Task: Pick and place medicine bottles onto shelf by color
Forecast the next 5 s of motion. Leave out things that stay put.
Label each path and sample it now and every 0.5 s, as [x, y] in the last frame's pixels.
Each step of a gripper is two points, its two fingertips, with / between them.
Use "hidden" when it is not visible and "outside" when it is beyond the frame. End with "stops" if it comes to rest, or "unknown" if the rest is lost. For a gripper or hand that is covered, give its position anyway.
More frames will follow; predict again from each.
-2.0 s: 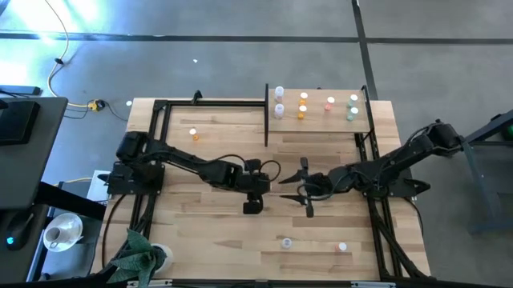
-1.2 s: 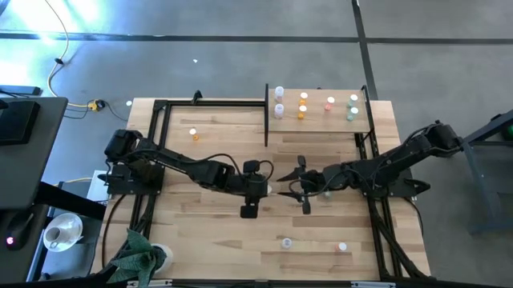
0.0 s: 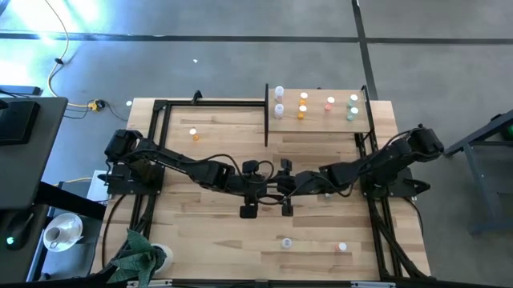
pink bottle with white cap: [268, 190] [268, 190] [274, 184] [280, 177] [289, 167] [310, 146] [330, 125] [332, 117] [330, 116] stops
robot's right gripper: [263, 194]/[263, 184] [263, 192]/[264, 185] [264, 191]/[264, 185] [265, 191]/[265, 185] [283, 167]/[284, 162] [316, 132]/[320, 127] [330, 122]/[335, 119] [329, 115]/[334, 113] stops

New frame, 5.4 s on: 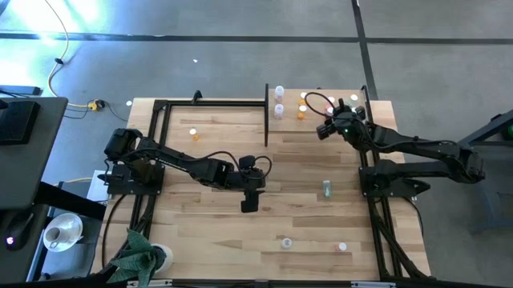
robot's left gripper: [263, 181]/[264, 191] [260, 179]/[261, 189] [248, 170]/[250, 179] [218, 147]/[223, 156] [210, 143]/[215, 150] [203, 148]/[211, 153] [197, 145]/[205, 147] [195, 140]/[203, 141] [201, 142]/[209, 143] [192, 127]/[201, 129] [187, 130]/[196, 131]
robot's right gripper: [325, 114]/[333, 110] [326, 114]/[334, 110] [321, 124]/[328, 118] [307, 147]/[312, 139] [302, 164]/[305, 154] stops

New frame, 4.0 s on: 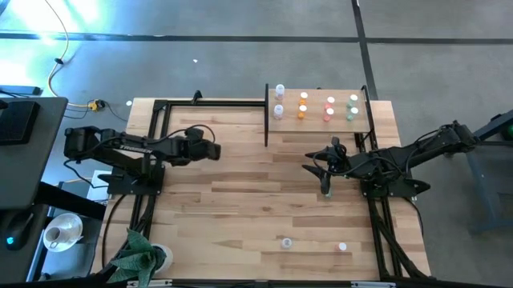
orange bottle with white cap: hidden hidden [194, 134] [194, 134] [194, 134] [194, 134] [194, 134] hidden hidden hidden [247, 162]
robot's left gripper: [201, 142]/[209, 143] [192, 127]/[201, 129] [187, 130]/[196, 131] [190, 131]/[199, 132] [189, 131]/[198, 132] [189, 133]/[197, 134] [190, 133]/[198, 134] [192, 133]/[196, 135] [202, 142]/[206, 145] [227, 156]/[230, 160] [245, 159]/[248, 163]
robot's right gripper: [302, 165]/[305, 156] [302, 165]/[305, 156] [302, 165]/[305, 156] [302, 165]/[305, 156] [302, 165]/[305, 156] [302, 165]/[305, 156] [302, 165]/[305, 156] [302, 165]/[305, 156] [302, 172]/[303, 162] [299, 182]/[299, 172] [284, 189]/[284, 178]

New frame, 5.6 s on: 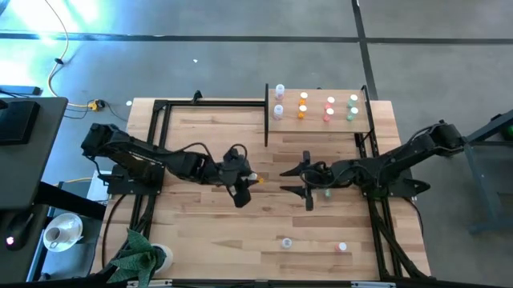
orange bottle with white cap: [256, 178] [259, 185] [263, 191] [264, 191] [264, 191] [266, 190] [268, 188] [279, 182] [279, 185] [275, 189] [269, 192]
robot's left gripper: [255, 174]/[257, 180] [260, 185]/[261, 191] [261, 189]/[261, 195] [263, 188]/[263, 194] [263, 187]/[264, 194] [262, 186]/[264, 195] [261, 186]/[263, 197] [263, 179]/[265, 191] [270, 179]/[270, 190] [270, 185]/[268, 197] [270, 184]/[268, 196]
robot's right gripper: [280, 187]/[279, 176] [274, 193]/[274, 182] [265, 201]/[264, 189] [263, 199]/[262, 188] [263, 195]/[262, 190] [263, 195]/[262, 190] [268, 190]/[268, 185] [278, 185]/[279, 180] [277, 186]/[278, 181] [272, 191]/[273, 186] [266, 196]/[267, 190]

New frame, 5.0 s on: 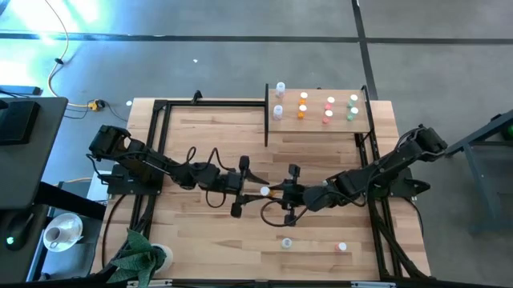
orange bottle with white cap: [269, 192] [265, 190] [265, 190] [264, 186] [263, 181] [264, 184] stops
robot's left gripper: [270, 184]/[268, 196] [270, 184]/[268, 195] [269, 186]/[269, 193] [269, 186]/[269, 192] [266, 179]/[266, 184] [265, 182]/[265, 187] stops
robot's right gripper: [266, 196]/[267, 190] [264, 194]/[265, 188] [264, 194]/[265, 188] [265, 195]/[266, 186] [270, 193]/[272, 180] [270, 193]/[271, 180] [267, 198]/[268, 185] [265, 195]/[266, 182] stops

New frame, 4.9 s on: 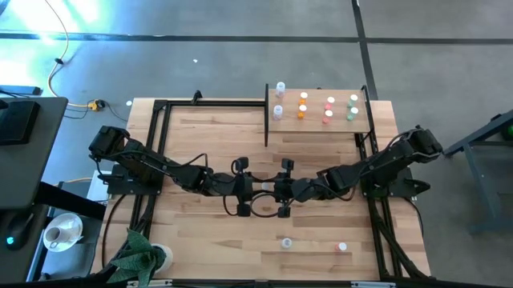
orange bottle with white cap: [267, 186] [268, 186] [277, 177] [285, 158] [294, 138] [302, 119] stops
robot's right gripper: [262, 189]/[263, 182] [263, 189]/[263, 182] [270, 179]/[271, 173] [297, 129]/[300, 123] [305, 115]/[309, 112] [299, 118]/[303, 115] [300, 117]/[304, 114] [299, 119]/[303, 116] [298, 119]/[304, 114] [302, 122]/[307, 117] [309, 161]/[312, 155]

